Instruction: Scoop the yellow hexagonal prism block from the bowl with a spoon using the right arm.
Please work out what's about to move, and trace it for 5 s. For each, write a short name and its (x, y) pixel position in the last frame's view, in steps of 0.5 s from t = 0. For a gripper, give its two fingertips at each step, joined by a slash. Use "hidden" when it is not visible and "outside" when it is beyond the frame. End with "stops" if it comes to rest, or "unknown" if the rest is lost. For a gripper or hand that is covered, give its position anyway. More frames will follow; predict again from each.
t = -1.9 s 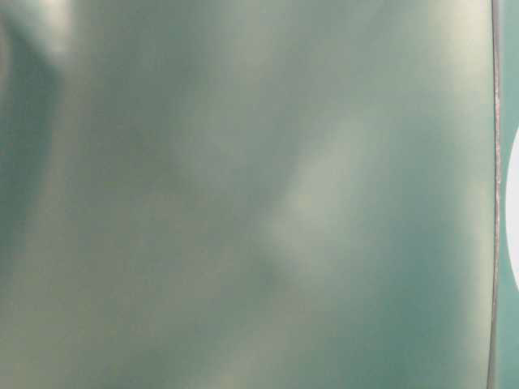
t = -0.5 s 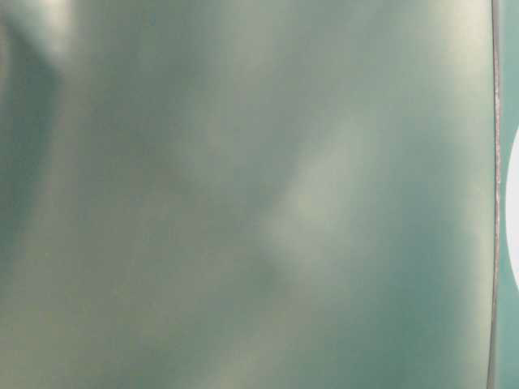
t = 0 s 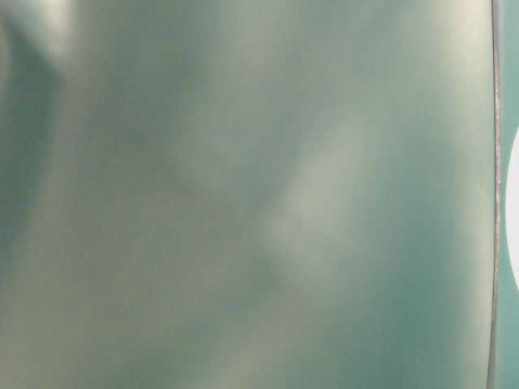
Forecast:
robot's right gripper: outside outside outside outside outside outside outside outside outside outside (444, 2)/(444, 21)

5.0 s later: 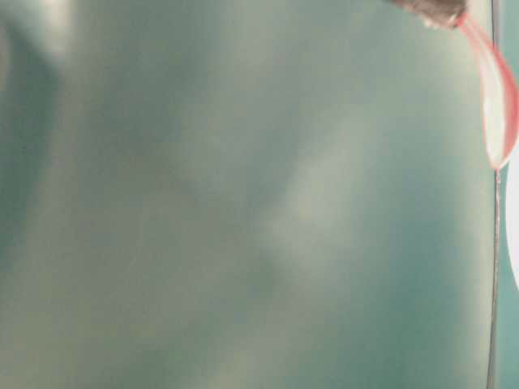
red plastic spoon: (490, 79) (496, 94) (507, 99) (513, 88) (517, 86) (508, 89) (497, 109) (487, 146) (482, 181) (473, 96) (465, 81)
robot's right gripper: (441, 7)/(441, 25) (433, 74)/(436, 76) (483, 93)/(482, 93) (498, 81)/(493, 84) (513, 78)/(505, 77) outside outside/(517, 162) (502, 189)/(495, 178) (443, 178)/(442, 169) (463, 87)/(464, 80) (457, 72)/(458, 66)

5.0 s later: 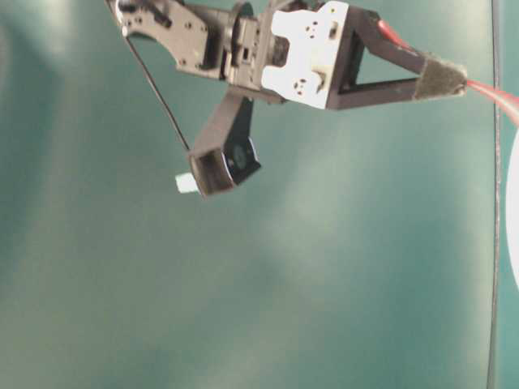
red plastic spoon: (465, 80) (462, 88) (461, 75) (487, 98) (481, 137) (481, 154) (485, 152) (488, 149) (488, 143) (486, 135) (478, 148)
robot's right gripper: (457, 72)/(458, 66) (469, 91)/(468, 82) (512, 88)/(506, 79) outside outside/(517, 172) (515, 215)/(507, 197) (511, 223)/(503, 205) (517, 212)/(510, 195) (510, 187)/(504, 172) (489, 167)/(485, 156) (468, 146)/(467, 138)

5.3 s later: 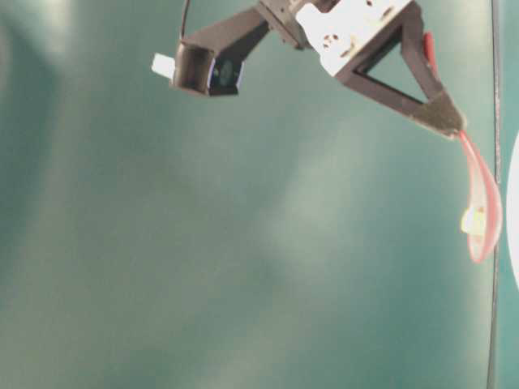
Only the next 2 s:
red plastic spoon: (470, 165) (449, 160) (447, 161) (444, 163) (442, 164)
yellow hexagonal prism block: (474, 222) (450, 216) (447, 218) (444, 219) (441, 220)
robot's right gripper: (442, 131)/(444, 126) (422, 124)/(426, 121) (423, 125)/(426, 121) (422, 125)/(425, 121) (416, 129)/(420, 125)

